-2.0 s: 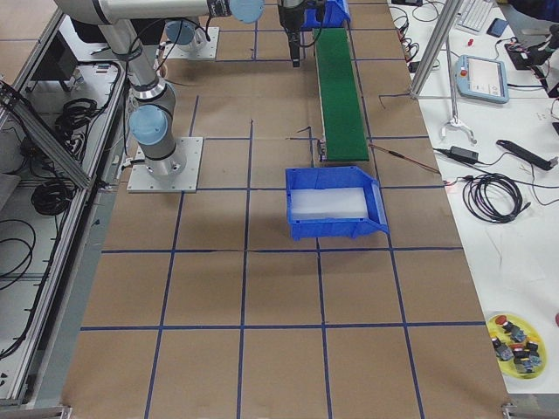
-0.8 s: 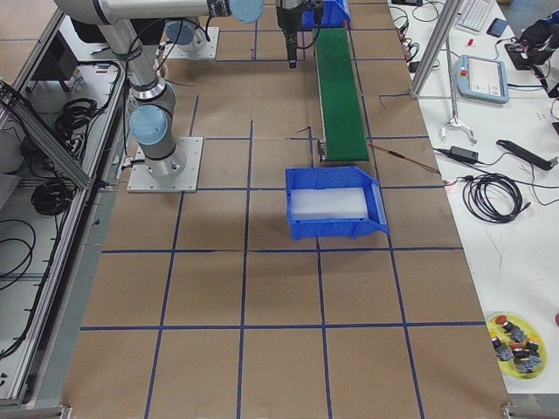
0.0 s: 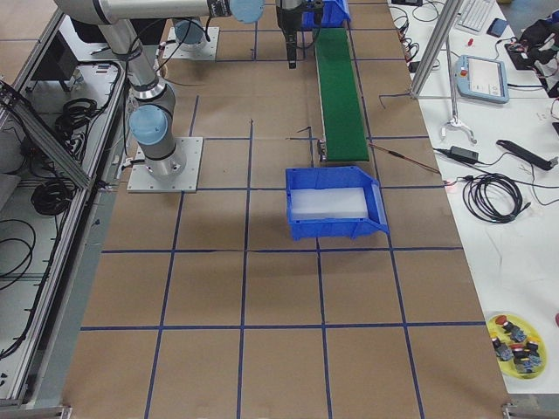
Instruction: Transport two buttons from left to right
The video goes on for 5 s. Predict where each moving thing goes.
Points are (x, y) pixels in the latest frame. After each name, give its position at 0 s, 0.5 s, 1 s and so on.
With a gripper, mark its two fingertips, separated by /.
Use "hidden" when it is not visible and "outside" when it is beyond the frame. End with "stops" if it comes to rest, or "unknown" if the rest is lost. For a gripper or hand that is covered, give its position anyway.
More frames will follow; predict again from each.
robot's left gripper: outside outside outside outside outside outside/(303, 7) (302, 3)/(302, 12) (301, 7)/(302, 14) (302, 9)/(302, 13) outside outside

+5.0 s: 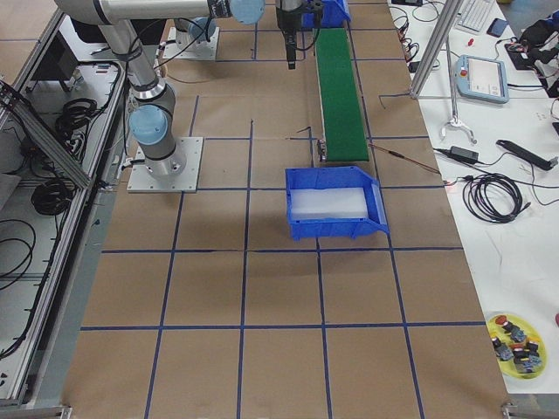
yellow-capped push button: hidden hidden hidden hidden (333, 37) (333, 39) (333, 41) (333, 44) (334, 47) (334, 50) (334, 53)
robot's left gripper: outside outside outside/(335, 1) (334, 23)/(335, 28) (332, 35)/(333, 40) (331, 39)/(332, 43) (333, 33)/(335, 42) (333, 15)/(336, 26) outside/(331, 4) outside outside

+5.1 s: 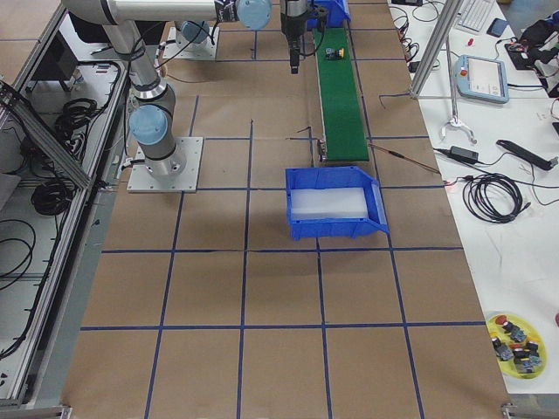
yellow-capped push button: (335, 54) (335, 57) (336, 61) (337, 64) (337, 67) (337, 70) (338, 74) (338, 77) (339, 80) (340, 84) (340, 87)
robot's left gripper: outside outside outside outside/(322, 3) (321, 3)/(322, 12) (322, 7)/(322, 14) (322, 7)/(323, 11) outside outside outside outside
robot's right gripper: (294, 56)/(295, 73) (296, 58)/(296, 75) (303, 60)/(304, 77) (314, 70)/(315, 87) (322, 74)/(323, 91) (324, 76)/(325, 92) (325, 78)/(327, 95) (325, 80)/(326, 97) (328, 84)/(329, 101) (332, 90)/(333, 106) (332, 92)/(333, 108)

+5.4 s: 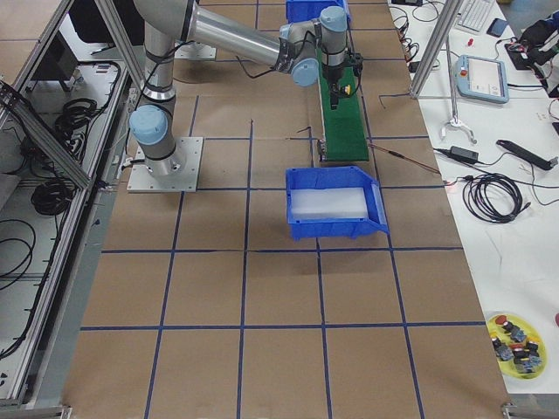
yellow-capped push button: (341, 90) (341, 94) (342, 97) (342, 101) (343, 105) (343, 110) (344, 114) (344, 118) (345, 121) (349, 122) (358, 132)
robot's left gripper: outside (328, 7)/(329, 11) (329, 23)/(330, 28) (331, 32)/(332, 36) (331, 33)/(332, 38) (332, 33)/(333, 38) (335, 21)/(337, 32) outside/(331, 10) outside outside outside
robot's right gripper: (332, 92)/(334, 109) (334, 95)/(335, 111) (336, 96)/(338, 113) (339, 99)/(340, 115) (341, 100)/(342, 116) (340, 104)/(341, 120) (340, 104)/(341, 120) (341, 110)/(341, 126) (338, 119)/(338, 128) (342, 117)/(342, 125) (352, 127)/(353, 136)

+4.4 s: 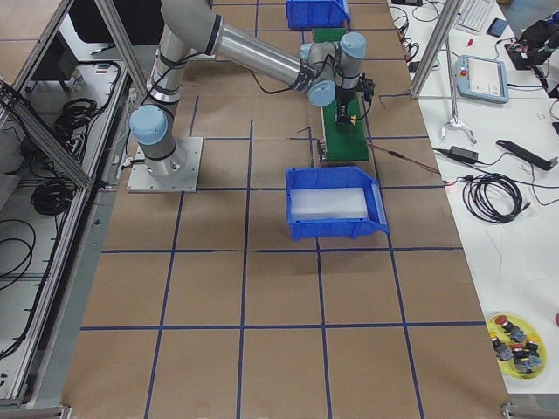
yellow-capped push button: (346, 120) (355, 129) (352, 148) (337, 177) (326, 195) (320, 203) (318, 205) stops
red-capped push button: hidden hidden hidden (334, 58) (334, 60) (334, 63) (334, 65) (335, 68) (335, 71) hidden hidden
robot's right gripper: (339, 118)/(339, 126) (349, 121)/(350, 129) (348, 152)/(349, 161) (330, 180)/(332, 190) (316, 195)/(318, 205) (311, 202)/(312, 212) (309, 203)/(310, 213) (312, 200)/(315, 216) (321, 186)/(325, 209) (332, 161)/(338, 184) (341, 127)/(347, 150)

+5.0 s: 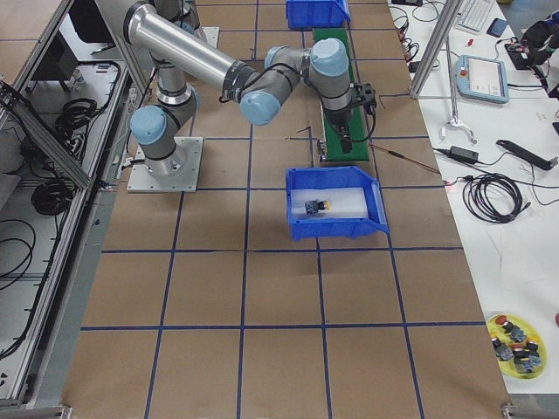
red-capped push button: hidden hidden hidden (338, 87) (338, 91) (339, 94) (339, 97) (340, 101) (341, 104) (341, 108) (341, 112)
robot's right gripper: (341, 130)/(347, 153) (340, 106)/(343, 126) (335, 86)/(339, 104) (329, 80)/(331, 97) (327, 80)/(330, 98) (328, 85)/(330, 103) (333, 90)/(336, 108) (335, 97)/(337, 115) (334, 101)/(336, 119) stops

